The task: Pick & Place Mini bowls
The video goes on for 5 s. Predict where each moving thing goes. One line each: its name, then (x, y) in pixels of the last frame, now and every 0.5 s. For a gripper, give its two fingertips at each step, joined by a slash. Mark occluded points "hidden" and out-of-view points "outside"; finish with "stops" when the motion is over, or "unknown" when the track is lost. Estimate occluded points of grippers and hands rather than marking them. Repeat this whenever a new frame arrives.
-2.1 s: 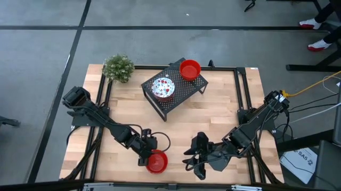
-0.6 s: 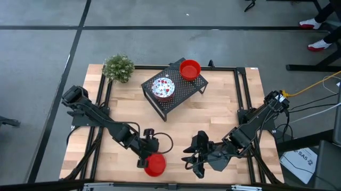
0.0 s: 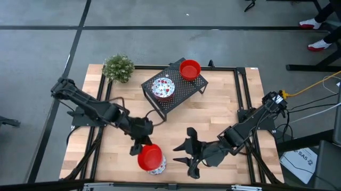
red mini bowl: (150, 158) (145, 157) (150, 149) (157, 142) (159, 137) (163, 136) (166, 136) (170, 125) (174, 110) (178, 92) (184, 77)
robot's left gripper: (152, 144)/(152, 144) (147, 145)/(147, 145) (151, 137)/(151, 137) (158, 130)/(158, 130) (163, 126)/(163, 126) (170, 124)/(168, 126) (170, 124)/(167, 128) (169, 122)/(167, 125) (160, 114)/(159, 118) (153, 123)/(152, 126) (150, 126)/(150, 129)
robot's right gripper: (174, 159)/(174, 151) (164, 152)/(163, 143) (166, 149)/(162, 142) (168, 147)/(163, 140) (168, 145)/(168, 145) (170, 148)/(170, 147) (172, 146)/(172, 146) (175, 137)/(175, 137) (175, 124)/(175, 124) (175, 104)/(175, 104) (182, 86)/(182, 86)

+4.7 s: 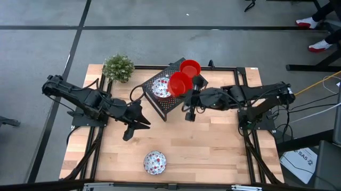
red mini bowl: (180, 84) (187, 72) (191, 65) (190, 65) (191, 67) (192, 70) stops
robot's left gripper: (150, 124)/(150, 127) (151, 127)/(151, 130) (153, 127)/(153, 130) (153, 125)/(153, 128) (153, 125)/(153, 128) (153, 125)/(153, 128) (154, 125)/(154, 128) (153, 126)/(153, 130) (150, 142)/(149, 145) (148, 155)/(145, 159) (143, 165)/(137, 171)
robot's right gripper: (176, 96)/(176, 96) (183, 80)/(184, 80) (188, 69)/(188, 69) (184, 71)/(185, 71) (187, 71)/(188, 71) (186, 75)/(188, 72) (185, 77)/(187, 71) (181, 100)/(182, 93) (183, 126)/(184, 118) (176, 154)/(178, 146) (178, 169)/(181, 161)

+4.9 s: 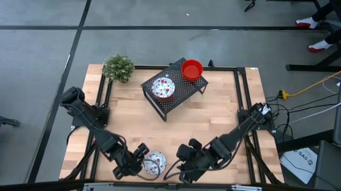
floral patterned mini bowl: (155, 162) (155, 162) (155, 162) (155, 162) (155, 162) (157, 161) (157, 161) (151, 154) (149, 147) (149, 142) (153, 130)
robot's left gripper: (143, 164)/(138, 169) (144, 168)/(138, 172) (145, 171)/(140, 174) (148, 168)/(143, 171) (151, 166)/(147, 169) (149, 168)/(149, 168) (150, 170)/(150, 170) (146, 164)/(146, 165) (145, 156)/(145, 156) (145, 157)/(145, 157) (150, 141)/(150, 141)
robot's right gripper: (177, 167)/(180, 159) (177, 169)/(180, 162) (176, 167)/(179, 160) (176, 166)/(179, 159) (176, 166)/(179, 159) (176, 166)/(179, 159) (178, 171)/(181, 164) (175, 170)/(177, 162) (171, 167)/(173, 159) (177, 167)/(175, 160) (194, 149)/(190, 142)

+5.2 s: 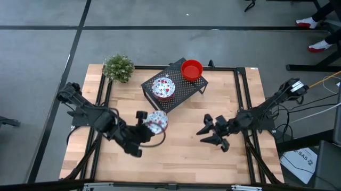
floral patterned mini bowl: (156, 123) (162, 106) (166, 92) (168, 79) (163, 78) (163, 83) (164, 87) stops
robot's left gripper: (154, 133)/(154, 133) (161, 117)/(161, 117) (164, 103)/(164, 103) (167, 89)/(167, 89) (162, 87)/(162, 87) (161, 90)/(161, 90) (161, 93)/(161, 93) (162, 94)/(162, 94) (162, 93)/(162, 95) (166, 89)/(166, 92) (169, 89)/(169, 93)
robot's right gripper: (200, 142)/(196, 136) (212, 131)/(208, 125) (217, 127)/(214, 120) (218, 121)/(215, 115) (215, 120)/(214, 113) stops

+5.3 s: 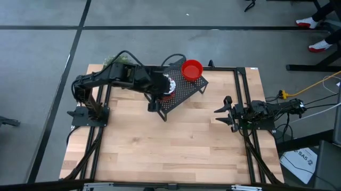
robot's left gripper: (169, 91)/(169, 95) (174, 105)/(173, 109) (164, 106)/(164, 109) (144, 111)/(144, 114) (137, 114)/(137, 117) (133, 111)/(133, 114) (135, 106)/(135, 109) (134, 100)/(135, 103) stops

